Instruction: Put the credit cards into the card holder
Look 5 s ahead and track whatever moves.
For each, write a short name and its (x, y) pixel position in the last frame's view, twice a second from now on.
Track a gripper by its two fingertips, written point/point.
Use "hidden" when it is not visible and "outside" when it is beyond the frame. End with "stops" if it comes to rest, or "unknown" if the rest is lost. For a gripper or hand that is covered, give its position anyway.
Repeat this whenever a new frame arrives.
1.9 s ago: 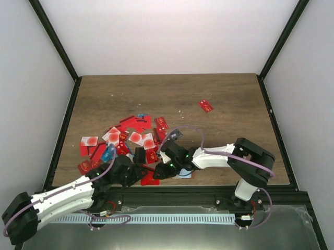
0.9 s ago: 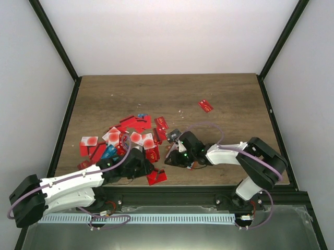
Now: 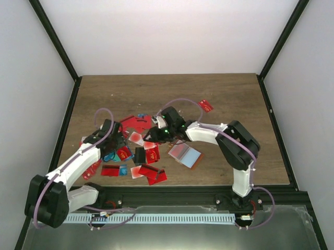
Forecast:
blue card: (109, 153) (111, 152) (122, 151) (126, 168) (127, 171) stops
white card with red circle: (89, 141) hidden (92, 136) (94, 133) (94, 133) hidden hidden hidden hidden hidden hidden
red VIP card: (123, 151) (124, 151) (130, 152) (129, 155) stops
robot's left gripper: (111, 146)/(122, 140) (93, 156)/(102, 146) (118, 142)/(127, 135) (134, 146)/(144, 141) (116, 155)/(128, 148) (104, 146)/(113, 141) (102, 143)/(107, 140) (105, 142)/(110, 139) (106, 140)/(111, 137) (107, 139)/(111, 136) (109, 139)/(112, 136)
robot's right gripper: (144, 140)/(149, 140) (128, 140)/(133, 140) (142, 139)/(147, 140) (145, 134)/(150, 134) (128, 141)/(133, 141) (120, 139)/(126, 139) (118, 133)/(123, 134) (118, 132)/(123, 133) (116, 135)/(121, 137) (114, 135)/(118, 137) (119, 131)/(124, 133)

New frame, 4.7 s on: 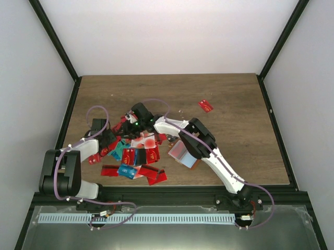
red card with black stripe: (114, 144) (115, 142) (115, 144) (115, 146) (116, 146) (117, 145) (117, 143) (117, 141) (118, 140) (119, 140) (128, 136)
robot's left gripper: (108, 139)/(112, 136) (109, 139)/(113, 136) (110, 139)/(113, 137) (105, 141)/(110, 137) (108, 150)/(109, 149) (108, 155)/(108, 154) (109, 152)/(110, 152) (110, 149)/(111, 149) (111, 149)/(111, 149) (111, 148)/(113, 146) (108, 135)/(117, 130)
robot's right gripper: (117, 134)/(121, 136) (119, 132)/(124, 134) (117, 136)/(121, 138) (117, 137)/(121, 139) (117, 137)/(122, 139) (118, 137)/(122, 139) (119, 138)/(123, 139) (120, 138)/(123, 139) (121, 137)/(121, 137) (123, 137)/(123, 137) (133, 133)/(133, 133)

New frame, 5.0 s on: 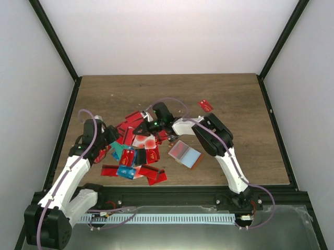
red card with black stripe: (128, 136) (140, 132) (152, 128) (155, 130) (157, 133) (162, 136) (180, 145) (183, 147) (179, 145) (177, 148) (175, 150)
robot's left gripper: (108, 135)/(117, 129) (117, 125)/(127, 122) (138, 125)/(141, 125) (147, 129)/(149, 130) (151, 132)/(152, 132) (159, 136)/(159, 136) (179, 144)/(179, 144) (181, 146)/(181, 146) (178, 143)/(178, 143) (175, 147)/(175, 147) (174, 150)/(174, 150)
robot's right gripper: (133, 133)/(133, 133) (146, 128)/(146, 128) (160, 125)/(160, 125) (161, 127)/(161, 127) (162, 128)/(162, 128) (175, 127)/(181, 128) (199, 155)/(205, 158) (196, 158)/(199, 159) (198, 150)/(198, 151) stops

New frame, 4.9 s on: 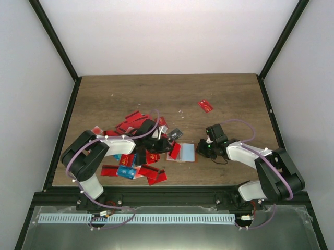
red card with black stripe: (175, 150) (177, 152) (180, 152) (183, 153) (184, 153) (185, 153) (188, 154) (188, 156) stops
robot's left gripper: (173, 149)/(173, 149) (176, 151)/(176, 151) (178, 150)/(178, 150) (181, 152)/(181, 152) (183, 151)/(183, 151) (184, 151)/(184, 151) (186, 154)/(186, 154) (185, 158)/(190, 155) (175, 158)/(187, 155) (159, 156)/(172, 156) (163, 156)/(167, 156)
robot's right gripper: (197, 150)/(198, 150) (197, 150)/(198, 150) (197, 150)/(197, 151) (196, 151)/(197, 151) (196, 151)/(197, 152) (196, 151)/(197, 152) (197, 153)/(198, 153) (197, 154)/(198, 154) (198, 155)/(198, 155) (196, 154)/(201, 157) (194, 155)/(200, 158)

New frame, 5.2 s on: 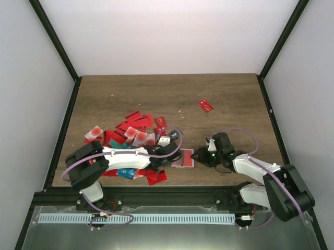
brown card holder: (181, 158) (179, 158) (177, 158) (176, 159) (175, 160) (173, 160) (172, 160) (172, 160) (172, 154) (172, 150) (171, 150)
robot's left gripper: (164, 156)/(164, 156) (164, 156)/(164, 156) (166, 156)/(166, 156) (171, 159)/(171, 159) (164, 159)/(165, 159) (165, 148)/(167, 148) (170, 150)/(172, 150) (170, 151)/(171, 151) (166, 153)/(168, 153) (166, 147)/(168, 148) (167, 148)/(168, 148)
robot's right gripper: (191, 157)/(197, 159) (190, 156)/(194, 158) (186, 154)/(189, 155) (179, 158)/(182, 160) (176, 156)/(179, 157) (172, 156)/(176, 157) (173, 153)/(177, 154) (174, 169)/(177, 169) (176, 164)/(179, 165) (178, 154)/(181, 154) (170, 158)/(173, 156)

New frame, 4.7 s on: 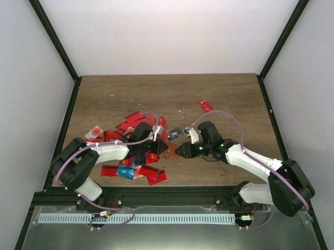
robot's right gripper: (175, 152)/(178, 151) (169, 159)/(172, 158) (167, 155)/(170, 154) (166, 155)/(169, 153) (167, 154)/(168, 153) (168, 152)/(168, 152) (169, 150)/(169, 150) stops

